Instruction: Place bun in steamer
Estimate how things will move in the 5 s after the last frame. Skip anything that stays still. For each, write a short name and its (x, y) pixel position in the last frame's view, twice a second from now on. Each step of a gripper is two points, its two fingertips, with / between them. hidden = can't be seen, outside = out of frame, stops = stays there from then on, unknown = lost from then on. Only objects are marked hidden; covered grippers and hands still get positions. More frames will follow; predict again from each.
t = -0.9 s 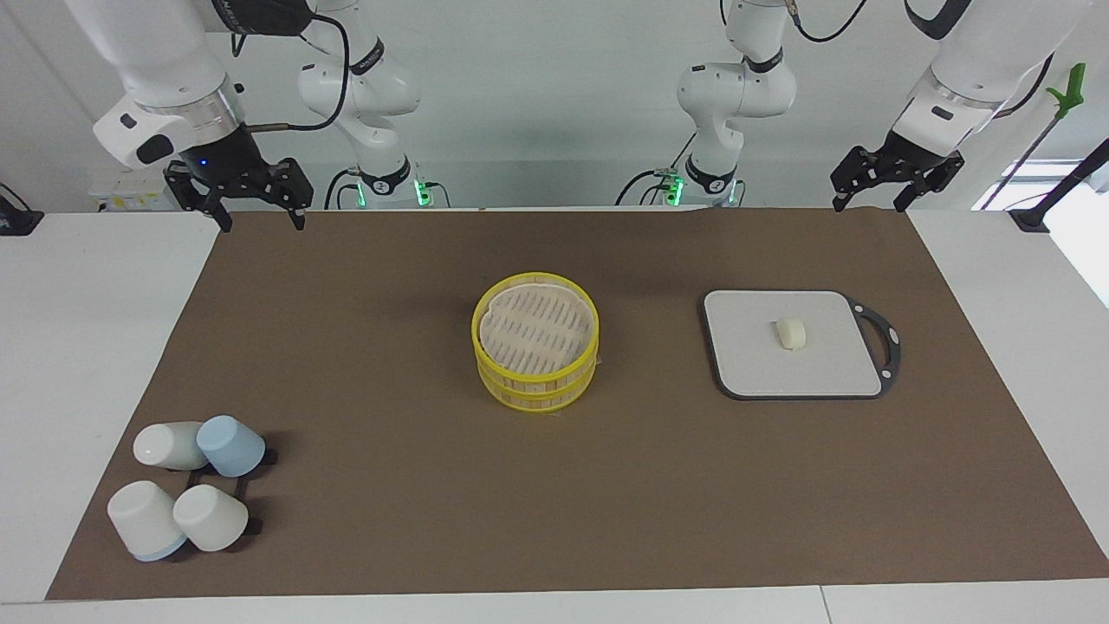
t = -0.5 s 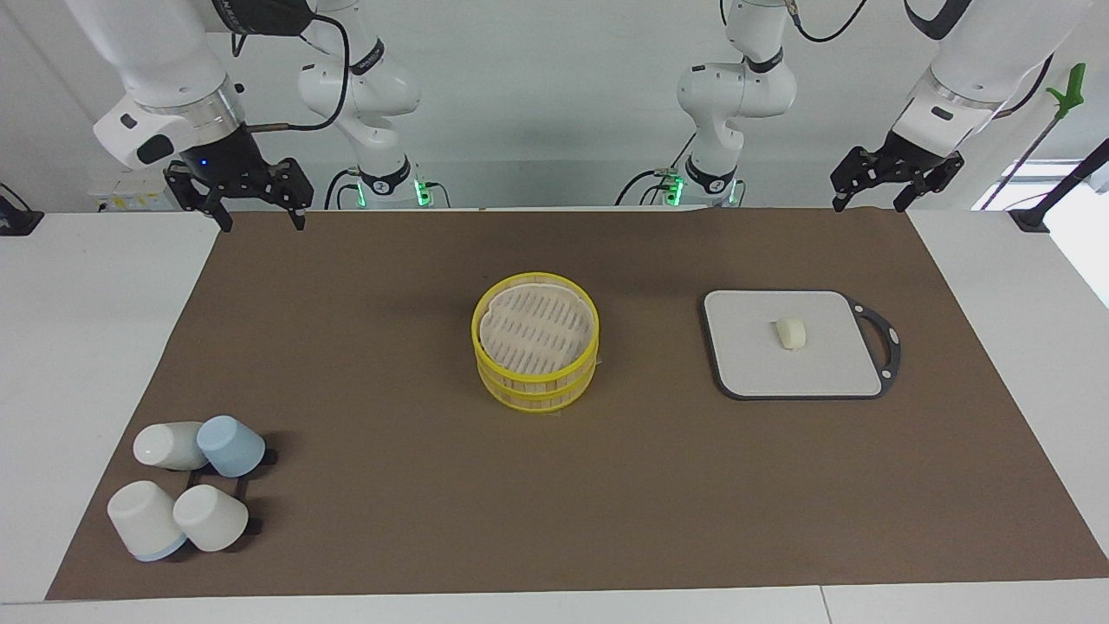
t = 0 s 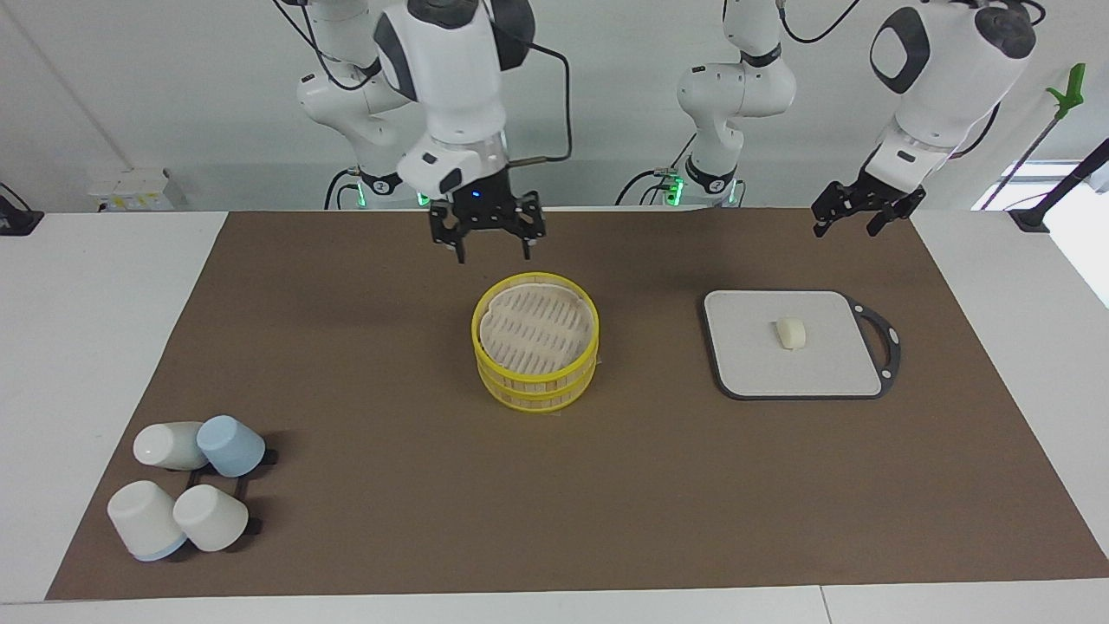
yellow-rimmed steamer lid: (535, 331) (535, 331) (535, 331) (534, 333) (449, 343) (259, 308) (142, 294) (135, 298) (168, 298) (397, 293) (493, 329)
small white bun: (790, 333) (790, 333) (790, 333) (793, 334) (794, 335) (750, 333) (612, 344) (560, 354) (548, 357) (548, 357) hidden
robot's left gripper: (820, 235)/(869, 233) (778, 305)/(820, 303) (773, 327)/(814, 324) (779, 333)/(804, 331) (783, 337)/(795, 336) (752, 333)/(763, 330) (593, 345)/(605, 341) (540, 362)/(556, 358) (554, 348)/(595, 332) (754, 280)/(799, 268) (842, 246)/(894, 241)
robot's right gripper: (474, 265)/(533, 262) (555, 315)/(605, 313) (561, 325)/(608, 324) (580, 328)/(598, 328) (536, 331)/(541, 330) (319, 277)/(325, 276) (207, 255)/(213, 254) (218, 262)/(224, 260) (242, 263)/(248, 261) (468, 270)/(473, 269) (564, 315)/(569, 314)

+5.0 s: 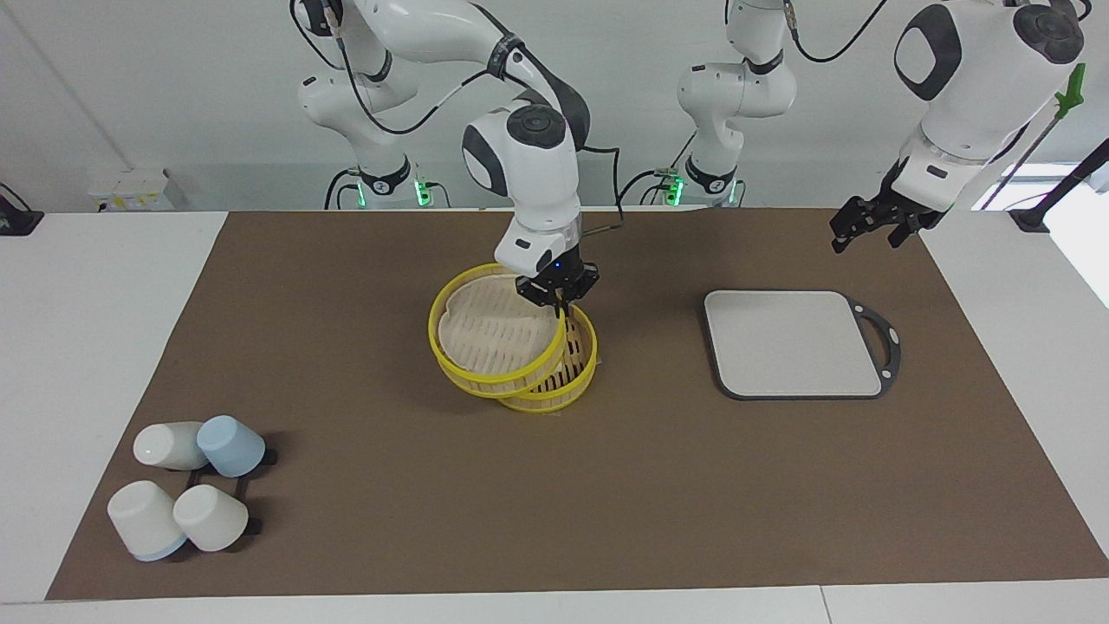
yellow-rimmed steamer lid: (497, 331) (527, 323) (531, 326) stops
robot's left gripper: (842, 246)/(894, 240) (842, 226)/(895, 222) (842, 220)/(896, 217) stops
robot's right gripper: (567, 315)/(572, 314) (584, 314)/(589, 313) (597, 318)/(602, 317) (596, 326)/(601, 325) (595, 327)/(600, 326) (592, 323)/(597, 322) (582, 322)/(601, 319) (510, 312)/(565, 309) (336, 282)/(400, 278) (287, 233)/(351, 226) (275, 219)/(341, 212)

